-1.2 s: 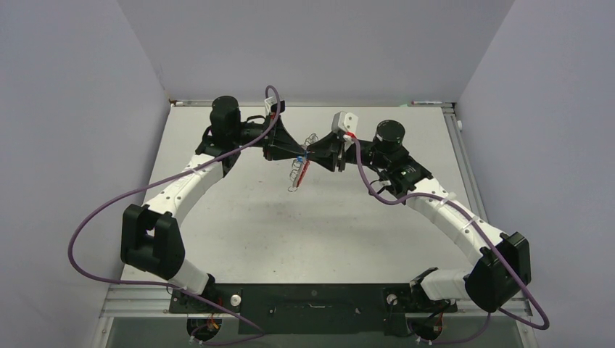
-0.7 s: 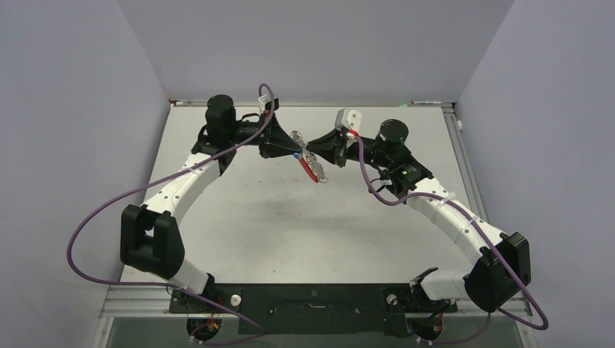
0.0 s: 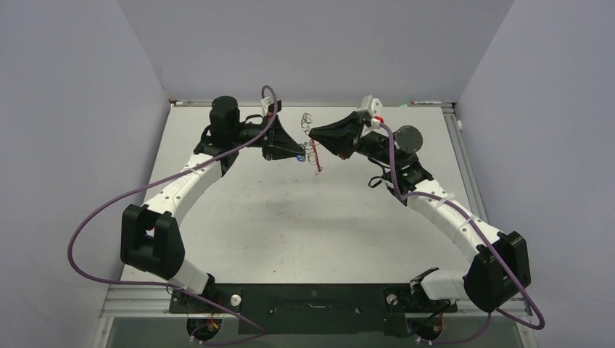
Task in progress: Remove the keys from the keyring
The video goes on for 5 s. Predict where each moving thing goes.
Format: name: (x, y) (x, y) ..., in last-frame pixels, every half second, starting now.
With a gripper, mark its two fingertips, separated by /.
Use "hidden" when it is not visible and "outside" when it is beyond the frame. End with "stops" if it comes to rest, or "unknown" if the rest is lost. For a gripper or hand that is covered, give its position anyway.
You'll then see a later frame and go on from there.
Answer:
large metal keyring with red handle: (311, 146) (313, 152) (317, 159) (317, 160) (312, 162) (309, 160) (306, 160) (304, 165) (304, 168) stops
blue key tag: (302, 157) (296, 155) (249, 162) (216, 185) (212, 188) (212, 188) hidden (212, 188) stops
robot's left gripper: (304, 153)/(305, 151) (298, 149)/(298, 148) (250, 157)/(252, 157) (215, 183)/(217, 183) (204, 186)/(223, 189) (212, 135)/(238, 152) (285, 170)/(283, 197) (304, 168)/(296, 183) (301, 173)/(292, 185) (300, 175)/(291, 187) (297, 175)/(294, 180)
robot's right gripper: (310, 132)/(311, 129) (314, 138)/(315, 135) (319, 146)/(320, 143) (319, 150)/(321, 147) (316, 151)/(317, 149) (313, 146)/(315, 144) (310, 144)/(311, 143) (307, 153)/(308, 152) (306, 156)/(308, 155) (303, 160)/(305, 158) (303, 159)/(304, 158)

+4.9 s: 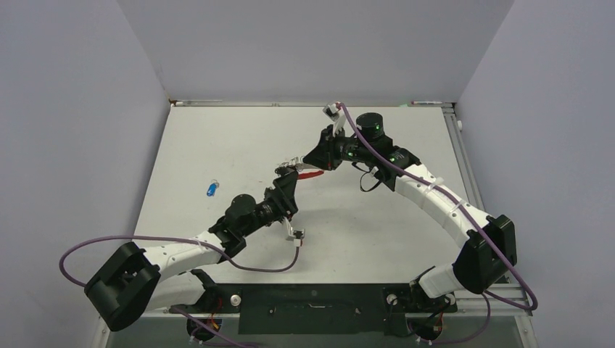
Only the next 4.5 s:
large metal keyring with red handle: (300, 169) (302, 170) (297, 179) (293, 184) (276, 162) (263, 183) (259, 187) stops
robot's left gripper: (298, 173)/(295, 180) (297, 185)/(297, 186) (299, 164)/(299, 166) (232, 139)/(242, 146) (187, 157)/(200, 156) (185, 162)/(197, 161) (184, 166)/(199, 165) (189, 175)/(214, 171) (204, 145)/(230, 146) (200, 147)/(227, 143)
robot's right gripper: (303, 160)/(305, 159) (302, 154)/(303, 153) (301, 172)/(303, 171) (295, 172)/(296, 171) (278, 151)/(279, 150) (274, 189)/(276, 187) (265, 198)/(267, 196) (255, 205)/(262, 200) (291, 154)/(306, 140) (381, 149)/(402, 147)

